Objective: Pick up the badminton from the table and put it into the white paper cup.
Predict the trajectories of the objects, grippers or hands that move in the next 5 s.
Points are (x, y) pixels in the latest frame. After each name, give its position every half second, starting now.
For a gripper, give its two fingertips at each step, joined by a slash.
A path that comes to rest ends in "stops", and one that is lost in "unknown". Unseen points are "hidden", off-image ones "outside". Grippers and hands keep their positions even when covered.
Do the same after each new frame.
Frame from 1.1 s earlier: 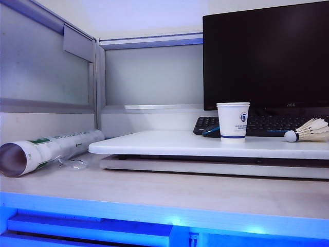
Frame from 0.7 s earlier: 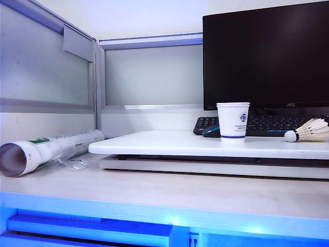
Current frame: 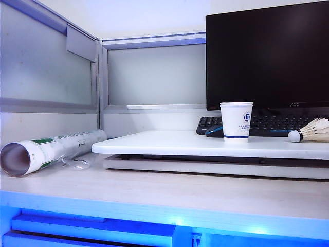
white feather shuttlecock: (312, 132) (312, 132) (312, 132) (311, 131) (310, 131) (308, 130) (302, 127) (298, 115) (287, 79) (265, 69) (247, 77)
robot's right gripper: outside outside (311, 88)/outside (303, 105)/outside (302, 111)/outside (311, 119)/(314, 120) (306, 116)/(307, 116) (301, 104)/(302, 105) (296, 59)/(297, 59) (252, 52)/(253, 53) (250, 58)/(251, 58)

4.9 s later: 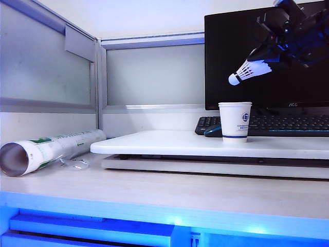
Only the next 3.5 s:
white feather shuttlecock: (250, 70) (237, 101) (234, 117) stops
robot's right gripper: (250, 58)/(251, 58) (247, 55)/(254, 60) (262, 59)/(262, 59) (300, 80)/(301, 80) outside outside outside outside

